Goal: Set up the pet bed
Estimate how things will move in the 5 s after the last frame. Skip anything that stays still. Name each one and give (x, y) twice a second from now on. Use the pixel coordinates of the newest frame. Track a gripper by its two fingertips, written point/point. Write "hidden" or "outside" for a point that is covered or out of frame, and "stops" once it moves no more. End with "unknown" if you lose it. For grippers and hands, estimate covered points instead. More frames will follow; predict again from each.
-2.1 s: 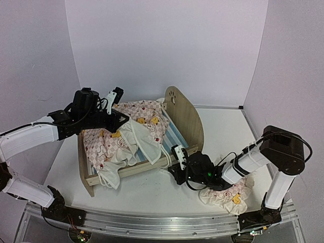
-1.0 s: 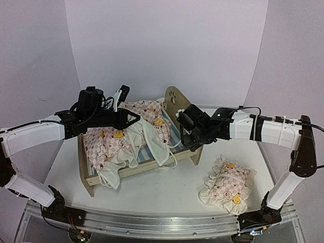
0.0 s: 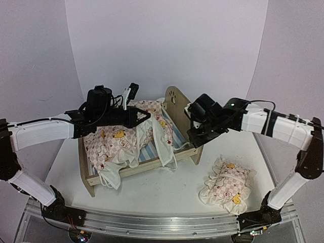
wooden pet bed frame: (138, 142) (138, 142) (138, 142) (138, 142) (138, 142) (138, 142) (136, 141) (134, 141) (133, 141) stops
robot's left gripper: (150, 115)/(150, 116) (165, 110)/(165, 110) (152, 141)/(157, 146) (172, 135)/(179, 157) (172, 143)/(174, 159) (174, 151)/(174, 151) (186, 141)/(186, 141) (185, 145)/(185, 146) (178, 144)/(185, 153) (178, 162)/(183, 172) (176, 170)/(183, 183)
robot's right gripper: (191, 141)/(202, 135) (196, 142)/(208, 138) (197, 132)/(199, 132) (196, 132)/(199, 132) (196, 132)/(198, 132) (196, 132)/(198, 132) (194, 132)/(196, 131) (192, 132)/(195, 131) (190, 131)/(193, 130) stops

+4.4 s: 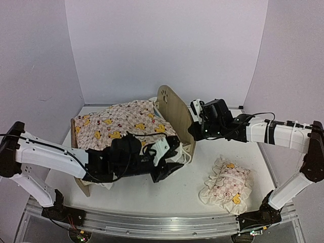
robot's left gripper: (176, 153)/(182, 165) (177, 172)/(183, 184) (172, 163)/(181, 177) (177, 164)/(187, 176) (176, 172)/(176, 172) (175, 180)/(175, 181) (176, 181)/(176, 181) (174, 179)/(175, 179) (174, 178)/(175, 179) (168, 177)/(174, 183) (167, 181)/(174, 191)
robot's right gripper: (188, 130)/(191, 130) (188, 130)/(191, 130) (188, 130)/(191, 130) (187, 130)/(190, 129) (184, 129)/(187, 128) (185, 132)/(190, 131) (191, 142)/(203, 139) (186, 160)/(196, 158) (179, 174)/(185, 173) (182, 174)/(187, 174) (183, 173)/(188, 173)

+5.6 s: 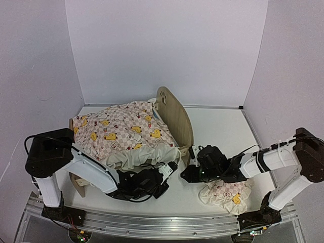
robot's left gripper: (166, 178)/(166, 178) (161, 167)/(162, 167) (159, 166)/(159, 167) (158, 166)/(159, 166) (161, 169)/(162, 169) (165, 173)/(177, 185) (170, 165)/(181, 175) (173, 169)/(174, 170) (166, 159)/(166, 159) (164, 160)/(164, 160) (162, 162)/(162, 163)
robot's right gripper: (181, 175)/(185, 175) (174, 171)/(181, 173) (168, 164)/(177, 166) (169, 164)/(176, 165) (184, 171)/(185, 171) (179, 165)/(180, 165) (173, 164)/(173, 164) (171, 165)/(172, 165) (179, 166)/(191, 168) (160, 171)/(171, 171) (173, 174)/(173, 174)

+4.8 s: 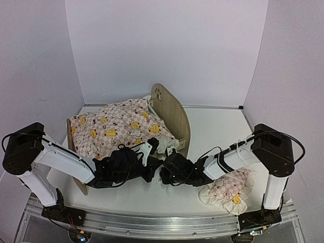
large pink checkered duck-print cushion with white ruffle and ties: (121, 135) (121, 136) (118, 141) (118, 141) (118, 141) (118, 141) (118, 141) (118, 141) stops
robot's left gripper: (162, 161)/(162, 162) (167, 176)/(168, 176) (153, 194)/(153, 194) (169, 199)/(174, 215) (161, 187)/(169, 204) (159, 190)/(167, 200) (178, 176)/(182, 177) (167, 172)/(175, 172) (171, 167)/(177, 166) (172, 161)/(177, 160) (171, 159)/(171, 159)
robot's right gripper: (161, 174)/(169, 173) (185, 175)/(185, 175) (166, 184)/(166, 184) (185, 186)/(185, 186) (185, 182)/(185, 182) (188, 180)/(189, 180) (189, 179)/(189, 179) (188, 177)/(188, 177) (186, 178)/(186, 178) (186, 179)/(186, 179) (187, 175)/(187, 175)

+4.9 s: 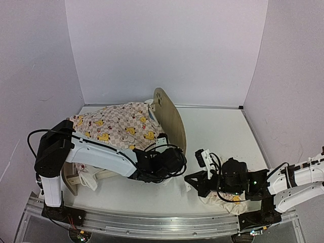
robot's left gripper: (172, 158)/(172, 158) (171, 159)/(172, 159) (171, 160)/(171, 160) (174, 161)/(174, 161) (170, 163)/(171, 163) (156, 172)/(167, 175) (161, 168)/(164, 166) (162, 161)/(166, 158) (162, 163)/(166, 157) (166, 156)/(166, 156) (166, 156)/(166, 156)
robot's right gripper: (185, 178)/(186, 178) (186, 163)/(186, 163) (177, 156)/(178, 156) (172, 160)/(172, 159) (167, 163)/(167, 163) (166, 159)/(166, 158) (166, 159)/(166, 159) (166, 162)/(166, 162) (166, 162)/(166, 162) (166, 159)/(166, 159) (172, 167)/(178, 150)

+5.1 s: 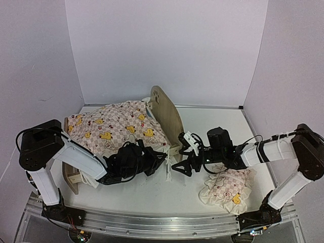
robot's left gripper: (166, 156)/(166, 156) (166, 157)/(166, 156) (166, 156)/(166, 156) (170, 163)/(170, 163) (178, 152)/(178, 152) (174, 142)/(174, 142) (159, 136)/(159, 136) (161, 143)/(161, 144) (165, 170)/(174, 185) (127, 122)/(145, 129) (91, 123)/(111, 121)
robot's right gripper: (172, 167)/(180, 152) (167, 173)/(178, 163) (164, 168)/(171, 163) (173, 164)/(174, 163) (176, 163)/(176, 163) (176, 160)/(177, 159) (174, 159)/(175, 159) (173, 158)/(174, 158) (182, 161)/(199, 156) (163, 150)/(176, 148) (171, 155)/(172, 155)

